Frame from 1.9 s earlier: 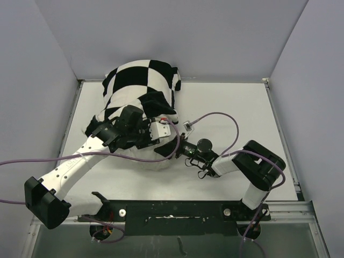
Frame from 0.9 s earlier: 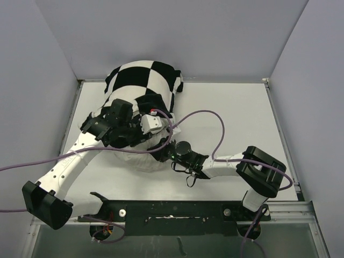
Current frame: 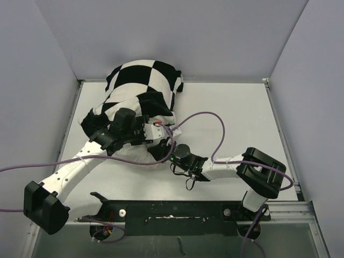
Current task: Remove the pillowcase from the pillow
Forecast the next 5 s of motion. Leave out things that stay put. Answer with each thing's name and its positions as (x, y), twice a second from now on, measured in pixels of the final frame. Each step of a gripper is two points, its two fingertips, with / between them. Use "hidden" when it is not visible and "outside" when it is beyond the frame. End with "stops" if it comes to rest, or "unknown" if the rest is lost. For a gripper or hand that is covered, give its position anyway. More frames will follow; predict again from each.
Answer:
black and white checkered pillowcase: (137, 97) (138, 94) (137, 89) (131, 85) (133, 88) (140, 103) (143, 110) (143, 104) (148, 89) (153, 92) (152, 85)
white pillow: (141, 112) (141, 109) (140, 106) (131, 101) (131, 105) (146, 117) (151, 121) (150, 114) (161, 109) (162, 114) (164, 106)
robot's left gripper: (142, 122)/(144, 134) (141, 114)/(143, 127) (140, 96)/(144, 107) (133, 95)/(136, 102) (110, 97)/(111, 98) (155, 119)/(156, 120) (159, 125)/(160, 126) (156, 117)/(157, 119) (121, 63)/(138, 89) (132, 102)/(139, 123) (127, 91)/(135, 105)
robot's right gripper: (149, 150)/(150, 149) (150, 149)/(152, 149) (153, 143)/(154, 142) (157, 143)/(158, 143) (176, 153)/(181, 151) (142, 183)/(148, 158) (155, 166)/(152, 148) (148, 142)/(148, 141) (164, 111)/(165, 109) (161, 110)/(161, 109) (159, 109)/(160, 107)

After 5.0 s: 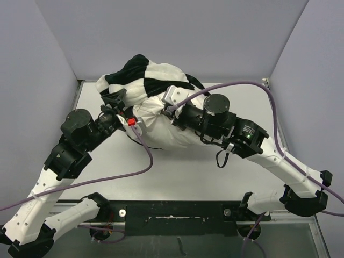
black and white checkered pillowcase: (152, 85) (157, 89) (158, 86) (164, 81) (170, 80) (168, 88) (166, 92) (166, 92) (169, 87) (173, 81) (176, 78)
white pillow: (164, 106) (171, 109) (173, 107) (177, 106) (180, 108) (180, 111) (180, 113) (180, 113) (182, 111) (185, 110) (184, 108)
robot's left gripper: (127, 90)/(134, 104) (129, 95)/(137, 116) (134, 101)/(140, 118) (138, 89)/(145, 103) (147, 70)/(156, 82) (137, 64)/(151, 77) (139, 106)/(146, 124) (146, 106)/(151, 122) (147, 101)/(152, 117) (151, 85)/(159, 98) (157, 82)/(158, 83)
robot's right gripper: (160, 108)/(161, 106) (169, 113)/(170, 111) (171, 113)/(172, 111) (167, 116)/(167, 114) (167, 116)/(167, 115) (170, 128)/(170, 126) (173, 126)/(173, 125) (172, 126)/(173, 124) (172, 125)/(172, 124) (172, 120)/(172, 119) (168, 119)/(168, 118)

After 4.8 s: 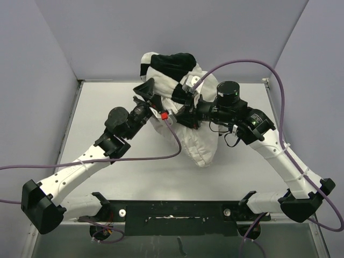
black and white checkered pillowcase: (176, 78) (176, 77) (177, 78) (181, 82) (179, 84) (182, 84) (184, 83) (185, 83) (183, 83) (181, 83) (181, 80)
white pillow: (185, 109) (182, 108) (181, 110) (183, 115) (185, 114) (187, 112) (189, 108) (192, 106) stops
robot's left gripper: (153, 79)/(159, 88) (155, 81)/(156, 82) (148, 77)/(149, 78) (148, 77)/(149, 79) (144, 89)/(145, 89) (157, 93)/(158, 94) (158, 94)/(159, 95) (158, 95)/(159, 96) (134, 70)/(146, 83) (152, 98)/(160, 118) (154, 87)/(162, 105)
robot's right gripper: (171, 119)/(171, 118) (167, 119)/(168, 118) (176, 119)/(177, 117) (190, 127)/(190, 126) (191, 126)/(204, 107) (144, 129)/(161, 105) (159, 116)/(175, 95) (170, 108)/(171, 107) (170, 117)/(171, 115) stops

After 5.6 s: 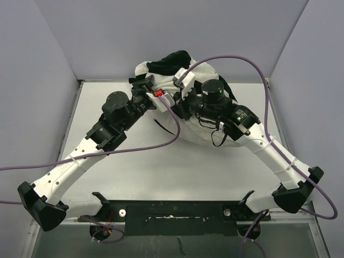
black and white checkered pillowcase: (181, 77) (183, 76) (185, 77) (180, 78) (162, 91) (146, 102) (155, 95) (165, 88) (175, 81) (175, 83) (172, 87)
white pillow: (193, 104) (192, 103) (191, 105) (193, 105) (189, 107) (180, 100) (184, 99) (188, 98) (192, 97) (191, 98) (188, 98)
robot's left gripper: (153, 75)/(160, 85) (152, 76)/(155, 79) (145, 75)/(146, 76) (141, 75)/(142, 76) (132, 81)/(133, 81) (106, 84)/(122, 93) (98, 57)/(120, 78) (130, 81)/(145, 100) (127, 94)/(140, 110) (130, 99)/(142, 113) (142, 95)/(150, 104)
robot's right gripper: (167, 107)/(168, 106) (166, 108)/(167, 106) (168, 118)/(169, 116) (175, 128)/(176, 126) (184, 138)/(185, 136) (175, 110)/(177, 108) (169, 78)/(171, 76) (223, 65)/(224, 65) (230, 96)/(231, 96) (232, 106)/(234, 106) (228, 98)/(229, 98)

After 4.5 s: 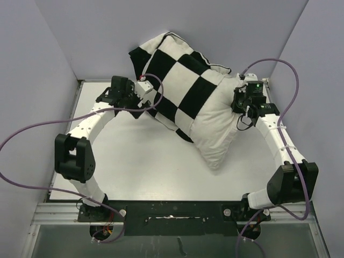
black and white checkered pillowcase: (175, 83) (172, 87) (151, 101) (140, 109) (136, 109) (136, 103) (135, 101) (136, 102) (140, 106) (154, 108) (154, 108)
white pillow: (191, 98) (188, 98) (171, 106) (160, 115) (156, 116) (155, 112) (157, 111) (159, 109) (162, 109) (175, 109) (174, 109)
robot's left gripper: (131, 98)/(143, 112) (144, 96)/(149, 103) (131, 119)/(137, 128) (149, 152)/(146, 170) (148, 153)/(141, 169) (142, 132)/(142, 140) (143, 131)/(143, 132) (147, 132)/(147, 133) (145, 137)/(145, 138) (133, 131)/(133, 131) (152, 138)/(150, 155)
robot's right gripper: (232, 106)/(234, 106) (227, 98)/(228, 98) (206, 98)/(207, 97) (195, 108)/(197, 108) (201, 110)/(202, 110) (201, 111)/(216, 114) (200, 135)/(216, 138) (176, 151)/(193, 151) (200, 141)/(202, 141) (229, 134)/(230, 135) (221, 137)/(222, 137)

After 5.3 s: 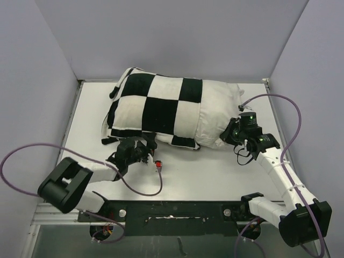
black and white checkered pillowcase: (154, 108) (154, 105) (154, 104) (154, 104) (154, 104) (154, 105) (155, 106) (154, 108) (150, 111) (148, 114) (149, 115)
white pillow: (174, 109) (174, 107) (174, 107) (174, 107) (174, 107) (175, 108) (178, 109) (180, 111) (178, 113) (177, 116) (177, 117)
robot's left gripper: (156, 134)/(154, 147) (165, 123)/(166, 133) (164, 125)/(163, 137) (163, 131)/(160, 144) (164, 123)/(163, 132) (162, 129)/(161, 129) (148, 128)/(148, 129) (134, 129)/(134, 130) (133, 107)/(136, 123) (153, 76)/(161, 87) (159, 111)/(161, 117)
robot's right gripper: (221, 137)/(222, 137) (219, 137)/(220, 137) (218, 137)/(220, 138) (219, 137)/(220, 137) (219, 137)/(220, 137) (221, 136)/(222, 137) (231, 134)/(233, 134) (232, 135)/(233, 136) (221, 133)/(228, 135) (243, 104)/(262, 112) (237, 95)/(253, 104)

